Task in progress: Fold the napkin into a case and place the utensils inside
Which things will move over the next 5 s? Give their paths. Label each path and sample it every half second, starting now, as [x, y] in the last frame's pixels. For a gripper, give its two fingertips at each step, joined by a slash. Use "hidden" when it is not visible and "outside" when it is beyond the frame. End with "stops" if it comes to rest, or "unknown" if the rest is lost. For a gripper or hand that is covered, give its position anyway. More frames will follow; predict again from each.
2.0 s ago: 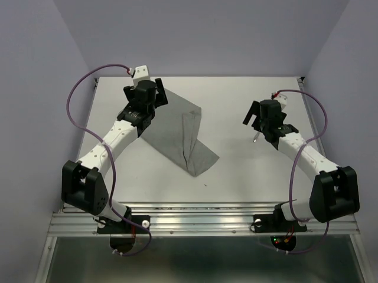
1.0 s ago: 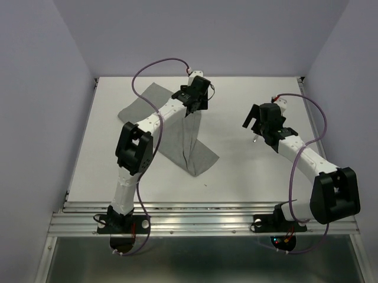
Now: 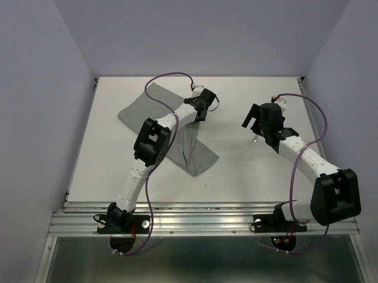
grey cloth napkin: [169, 128] [167, 127] [165, 129] [166, 128] [165, 127] [164, 125] [173, 98] [157, 110] [167, 118] [176, 130] [181, 136]
robot's left gripper: [187, 118]/[196, 118] [190, 117]/[190, 117] [190, 113]/[190, 113] [185, 107]/[185, 107] [184, 111]/[184, 111] [175, 103]/[175, 103] [157, 35]/[157, 35] [155, 70]/[155, 70] [184, 103]/[184, 103] [195, 155]/[203, 155] [161, 113]/[168, 110]
robot's right gripper: [247, 121]/[264, 128] [246, 121]/[263, 129] [231, 127]/[248, 132] [210, 158]/[224, 158] [205, 159]/[211, 159] [215, 150]/[215, 150] [244, 63]/[244, 63] [241, 98]/[241, 98] [221, 120]/[231, 123] [236, 116]/[247, 120] [211, 126]/[222, 128]

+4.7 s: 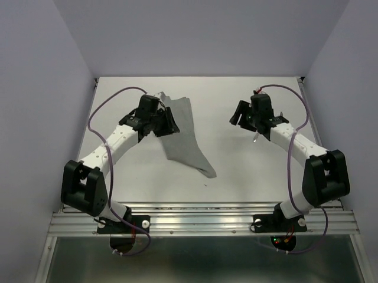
grey cloth napkin: [181, 136] [181, 136] [181, 136] [181, 135] [184, 134] [192, 133] [200, 131] [200, 131] [200, 131] [203, 129] [204, 128]
robot's left gripper: [174, 133]/[180, 131] [154, 105]/[162, 102] [162, 119]/[169, 117] [164, 142]/[167, 141] [167, 133]/[170, 132] [172, 114]/[178, 113] [160, 158]/[167, 157] [157, 170]/[163, 167] [156, 169]/[161, 166] [160, 159]/[160, 159] [162, 143]/[162, 143]
robot's right gripper: [229, 120]/[241, 124] [207, 134]/[218, 136] [203, 141]/[212, 141] [189, 125]/[196, 126] [197, 130]/[197, 130] [206, 139]/[211, 141] [211, 130]/[219, 133] [214, 137]/[222, 139] [214, 138]/[222, 140] [224, 134]/[232, 137] [240, 117]/[247, 121]

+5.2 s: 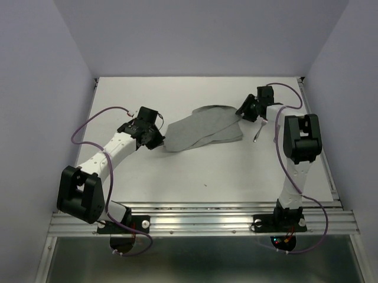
grey cloth napkin: [204, 128] [204, 128] [205, 121] [202, 108] [203, 85] [198, 96] [197, 109] [197, 100] [199, 88] [197, 118] [195, 144]
robot's left gripper: [162, 143]/[162, 143] [163, 142]/[163, 142] [154, 126]/[154, 126] [133, 76]/[133, 76] [125, 53]/[125, 53] [118, 53]/[118, 53] [137, 70]/[137, 70] [136, 66]/[136, 66] [111, 48]/[111, 48] [100, 57]/[100, 57] [134, 102]/[134, 102]
robot's right gripper: [237, 113]/[243, 117] [238, 116]/[238, 116] [246, 94]/[246, 94] [261, 60]/[261, 60] [286, 36]/[286, 36] [294, 46]/[294, 46] [261, 65]/[261, 65] [263, 61]/[263, 61] [302, 44]/[302, 44] [320, 52]/[320, 52] [256, 94]/[256, 94]

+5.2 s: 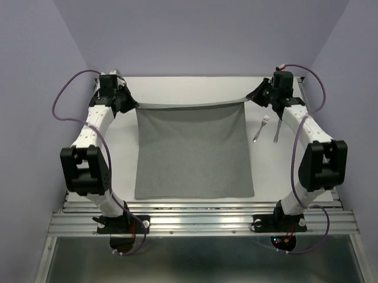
grey cloth napkin: [194, 152] [195, 132] [196, 136] [197, 140] [197, 144] [196, 145] stops
robot's left gripper: [137, 104]/[137, 104] [141, 96]/[141, 96] [141, 106]/[141, 106] [145, 130]/[145, 130] [148, 150]/[148, 150] [145, 154]/[145, 154] [145, 161]/[145, 161] [144, 162]/[144, 162] [145, 160]/[145, 160] [145, 163]/[145, 163] [147, 167]/[147, 167]
robot's right gripper: [249, 95]/[249, 95] [241, 87]/[241, 87] [242, 98]/[242, 98] [247, 119]/[247, 119] [250, 137]/[250, 137] [253, 137]/[254, 137] [250, 154]/[250, 154] [249, 156]/[249, 156] [252, 154]/[252, 154] stops

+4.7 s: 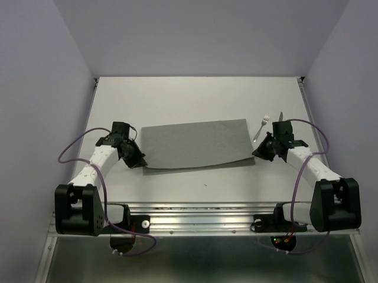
robot's left gripper: [146, 164]/[146, 164] [147, 169]/[147, 169] [138, 167]/[153, 156] [160, 133]/[162, 132] [185, 129]/[186, 128] [189, 126]/[190, 125] [188, 126]/[189, 125] [184, 125]/[185, 124] [182, 124]/[183, 124] [177, 124]/[179, 124] [162, 130]/[163, 129]
robot's right gripper: [253, 153]/[253, 154] [253, 158]/[253, 158] [251, 150]/[260, 156] [250, 139]/[250, 139] [207, 127]/[207, 127] [197, 126]/[197, 126] [196, 125]/[196, 125] [213, 124]/[213, 124] [236, 119]/[236, 119] stops

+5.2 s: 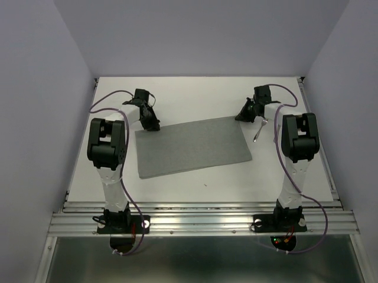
robot's left gripper: [157, 130]/[159, 129] [143, 133]/[145, 132] [136, 135]/[137, 134] [154, 116]/[156, 115] [191, 126]/[193, 125] [190, 126]/[191, 126] [190, 125]/[191, 125] [181, 117]/[183, 116] [139, 132]/[150, 126] [136, 135]/[147, 129] [135, 138]/[146, 133]
robot's right gripper: [237, 119]/[237, 119] [237, 119]/[237, 119] [238, 119]/[238, 119] [241, 113]/[249, 118] [245, 130]/[253, 134] [244, 130]/[252, 134] [242, 130]/[250, 134] [237, 125]/[243, 127] [190, 126]/[190, 126] stops

